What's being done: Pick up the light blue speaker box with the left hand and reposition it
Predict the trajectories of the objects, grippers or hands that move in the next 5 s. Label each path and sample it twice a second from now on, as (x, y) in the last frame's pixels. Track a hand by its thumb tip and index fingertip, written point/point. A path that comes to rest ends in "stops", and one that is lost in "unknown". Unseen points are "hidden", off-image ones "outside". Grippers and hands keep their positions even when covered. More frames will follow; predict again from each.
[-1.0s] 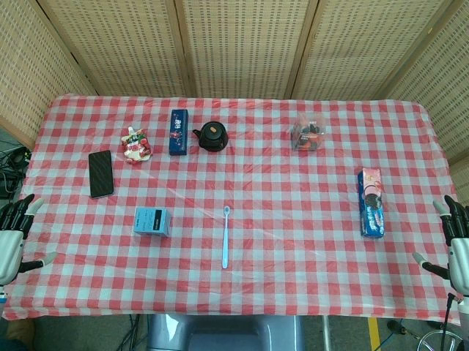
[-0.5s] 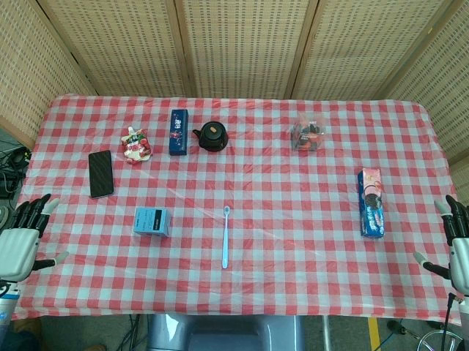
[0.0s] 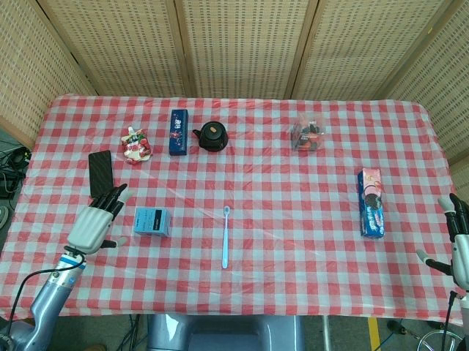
light blue speaker box: (152, 222) (155, 219) (155, 215) (169, 222) (176, 238) (178, 230) (180, 222) (180, 223) (180, 224) (178, 229) (177, 242)
left robot hand: (125, 239)/(132, 190) (148, 233)/(156, 203) (149, 228)/(149, 211) (160, 232)/(162, 212) (168, 240)/(171, 223) (169, 234)/(184, 197) (164, 226)/(185, 178) (157, 240)/(185, 199) (173, 236)/(185, 210) (171, 238)/(175, 220) (171, 246)/(179, 226)

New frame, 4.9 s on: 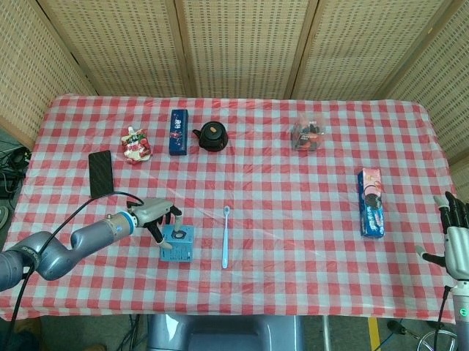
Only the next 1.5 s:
light blue speaker box: (177, 243) (180, 236) (182, 224) (182, 224)
left robot hand: (171, 247)/(177, 230) (172, 243)/(191, 211) (177, 220)/(194, 173) (116, 200)/(114, 145)

